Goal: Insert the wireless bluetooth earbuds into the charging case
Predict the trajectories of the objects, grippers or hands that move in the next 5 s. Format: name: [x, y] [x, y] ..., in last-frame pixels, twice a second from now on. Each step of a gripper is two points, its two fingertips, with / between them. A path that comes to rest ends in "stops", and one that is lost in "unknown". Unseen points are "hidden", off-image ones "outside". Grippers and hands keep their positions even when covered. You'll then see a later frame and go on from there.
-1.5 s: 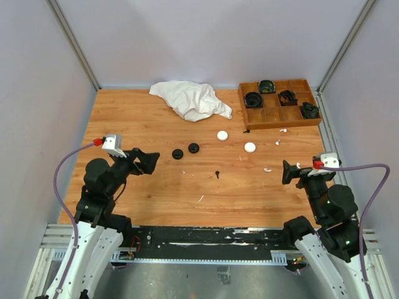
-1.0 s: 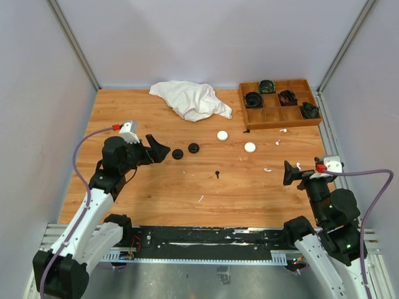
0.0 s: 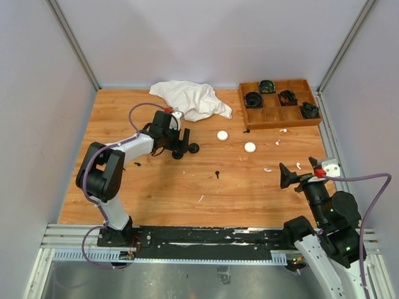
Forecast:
black round charging case: [178, 154] hidden hidden hidden hidden hidden hidden [203, 142] [206, 142] stops
robot's left gripper: [172, 145]/[189, 149] [179, 154]/[194, 158] [178, 156]/[193, 160] [176, 157]/[188, 161] [178, 156]/[188, 159] [180, 153]/[191, 153] [189, 143]/[198, 141] [197, 143]/[205, 139] [203, 141]/[211, 137] stops
robot's right gripper: [281, 162]/[309, 156] [280, 163]/[307, 156] [280, 162]/[307, 156] [280, 162]/[307, 156] [279, 162]/[306, 156] [268, 159]/[292, 151] [242, 158]/[260, 144] [217, 164]/[232, 145] [204, 155]/[219, 139] [204, 147]/[216, 136] [206, 145]/[212, 140]

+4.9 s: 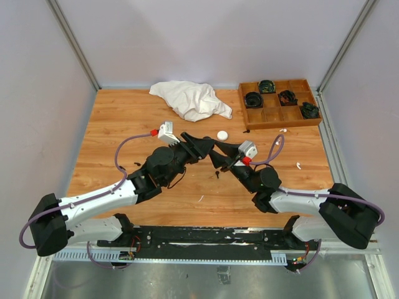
black round charging case: [208, 143] [211, 145] [215, 148] [211, 154] [210, 158] [210, 158] [210, 158] [210, 161] stops
robot's left gripper: [205, 142]/[213, 139] [198, 144]/[209, 144] [189, 139]/[201, 148] [201, 146]/[208, 163] [207, 153]/[209, 165] [206, 158]/[207, 162] [205, 158]/[206, 163] [206, 160]/[207, 165] [205, 160]/[206, 166] [201, 149]/[206, 166] [202, 148]/[208, 165]
robot's right gripper: [206, 145]/[212, 140] [210, 146]/[213, 142] [216, 150]/[218, 145] [212, 157]/[214, 152] [212, 162]/[212, 157] [210, 166]/[212, 156] [211, 170]/[212, 158] [209, 168]/[210, 160] stops

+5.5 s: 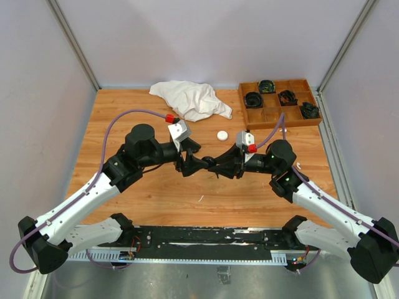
black round charging case: [208, 163] [208, 163] [212, 162] [215, 161] stops
robot's left gripper: [200, 147]/[208, 163] [196, 141]/[207, 157] [174, 140]/[192, 145] [141, 157]/[159, 149] [119, 166]/[134, 153] [114, 171]/[124, 160] [116, 169]/[122, 163] [117, 168]/[122, 163] [118, 169]/[123, 165] [119, 169]/[123, 165] [124, 168]/[127, 166]
robot's right gripper: [208, 169]/[208, 163] [208, 170]/[209, 165] [212, 168]/[213, 164] [214, 167]/[216, 163] stops

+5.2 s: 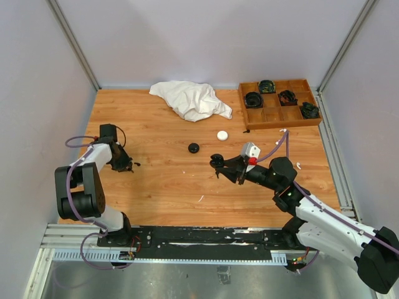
black round charging case: [217, 161] [214, 161] [211, 158] [210, 150] [211, 147] [212, 147] [213, 146] [213, 146] [214, 147] [215, 149] [217, 151]
black earbud: [131, 170] [145, 159] [160, 147] [179, 143] [196, 142] [205, 144] hidden hidden hidden hidden hidden
robot's left gripper: [128, 169]/[131, 167] [141, 157]/[144, 155] [155, 143]/[158, 142] [176, 137]/[179, 136] [194, 137]/[198, 138] [204, 140]/[208, 141] [206, 139]/[209, 140] [207, 141]/[211, 142] [206, 142]/[215, 145] [188, 140]/[205, 142] [161, 145]/[177, 141]
robot's right gripper: [216, 167]/[218, 163] [213, 167]/[215, 163] [210, 164]/[213, 159] [209, 155]/[212, 150] [209, 152]/[212, 147] [210, 152]/[213, 147] [210, 152]/[213, 147] [210, 152]/[213, 147] [211, 152]/[214, 148] [213, 155]/[216, 150] [215, 157]/[218, 152]

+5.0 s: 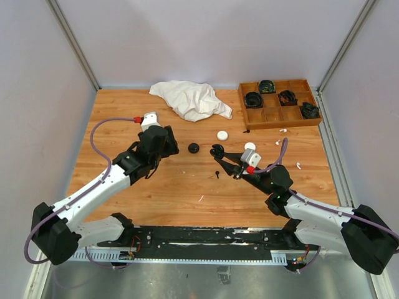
black earbud: hidden [137, 164] [137, 164] [138, 165] [140, 168] hidden [147, 165] [150, 164] stops
robot's left gripper: [160, 145]/[176, 142] [140, 153]/[154, 146] [137, 158]/[150, 151] [136, 160]/[149, 154] [140, 168]/[151, 161] [141, 168]/[151, 162] [141, 167]/[150, 160] [147, 160]/[156, 155] [146, 162]/[155, 158] [149, 160]/[155, 158] [150, 162]/[154, 161]

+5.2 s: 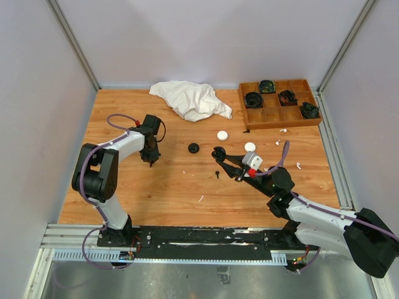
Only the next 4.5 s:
black earbud: [151, 164] [155, 162] [173, 152] hidden [206, 144] hidden hidden hidden hidden hidden
robot's left gripper: [151, 161]/[154, 161] [153, 162]/[155, 161] [170, 147]/[172, 146] [187, 139]/[189, 139] [200, 138]/[202, 139] [211, 140]/[213, 142] [215, 143]/[217, 144] stops

